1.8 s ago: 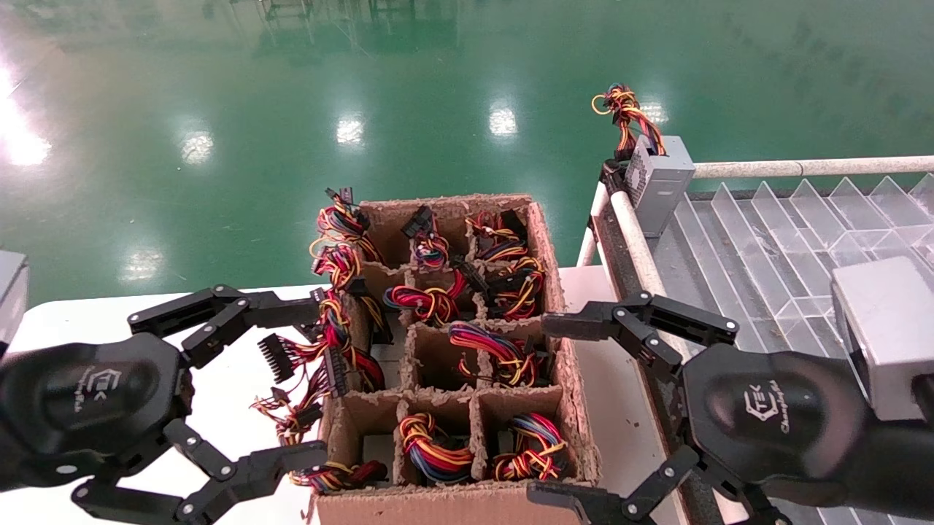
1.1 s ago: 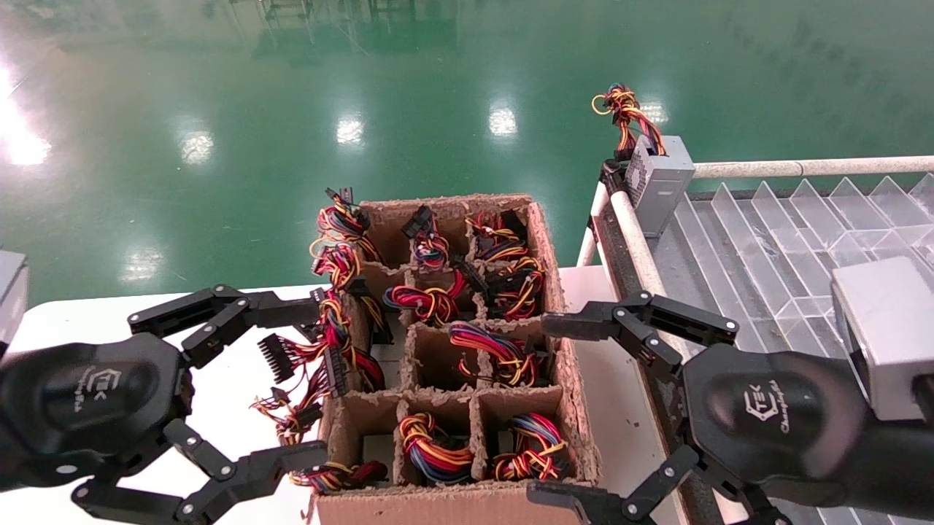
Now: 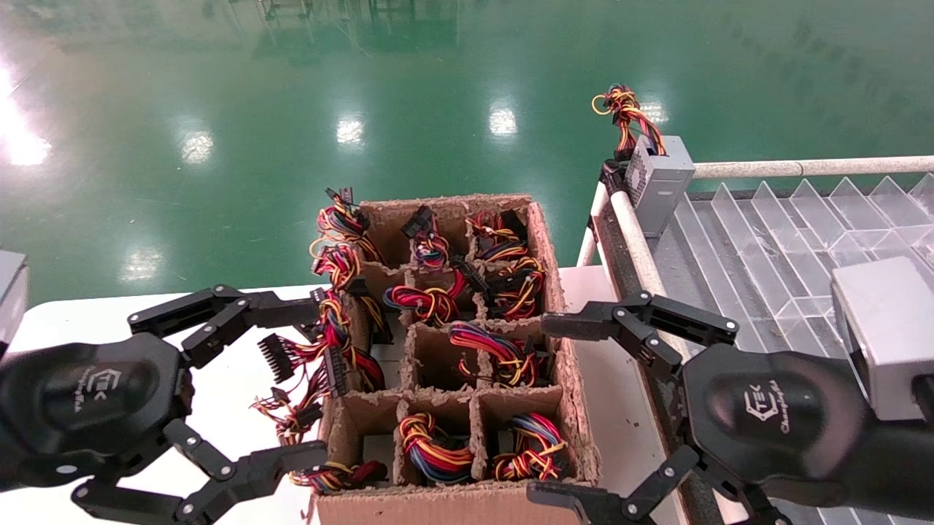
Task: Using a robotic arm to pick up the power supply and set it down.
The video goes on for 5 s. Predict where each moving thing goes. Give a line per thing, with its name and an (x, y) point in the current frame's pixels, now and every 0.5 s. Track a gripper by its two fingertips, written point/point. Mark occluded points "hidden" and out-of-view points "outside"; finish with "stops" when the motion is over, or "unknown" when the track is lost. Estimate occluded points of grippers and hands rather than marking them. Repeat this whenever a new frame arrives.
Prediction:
grey power supply with coloured cables: (509, 365) (509, 365) (509, 365) (509, 365) (509, 365) (509, 365) (512, 359) (537, 285) (582, 220) (704, 192) (708, 205)
robot's left gripper: (323, 450)/(318, 311) (325, 448)/(320, 313) (335, 430)/(330, 323) (346, 397)/(343, 347) (348, 376)/(347, 365) stops
robot's right gripper: (558, 476)/(564, 346) (536, 408)/(552, 309) (490, 360)/(512, 293) (466, 371)/(488, 309) (467, 376)/(487, 326) (483, 355)/(494, 332) (488, 329)/(491, 321) (519, 200)/(521, 194) (599, 56)/(601, 48) (741, 27)/(744, 20) (747, 103)/(750, 97)

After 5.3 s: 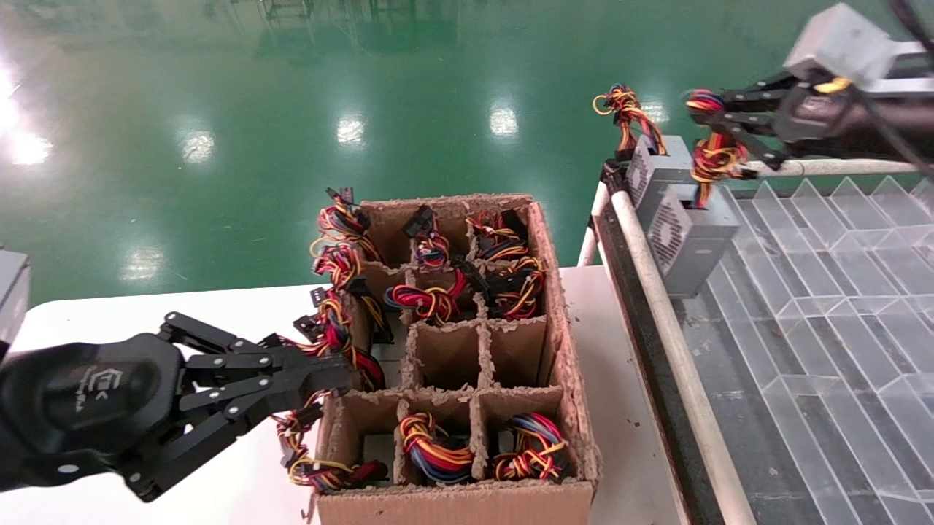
grey power supply with coloured cables: (693, 219) (677, 213) stops
robot's left gripper: (348, 374)/(348, 367) (348, 374)/(348, 367) (348, 374)/(348, 367) (348, 374)/(348, 367) (348, 374)/(348, 367) (348, 374)/(348, 367) (348, 382)/(347, 360) (342, 411)/(338, 336) (329, 440)/(324, 317) (323, 450)/(319, 312) (323, 450)/(318, 311)
robot's right gripper: (710, 104)/(713, 100) (678, 115)/(681, 111) (672, 117)/(676, 110) (680, 117)/(694, 93) (693, 123)/(724, 71) (679, 143)/(717, 79) (646, 188)/(681, 120) (606, 268)/(632, 190) (566, 418)/(578, 305) (555, 508)/(558, 366) (557, 485)/(562, 352)

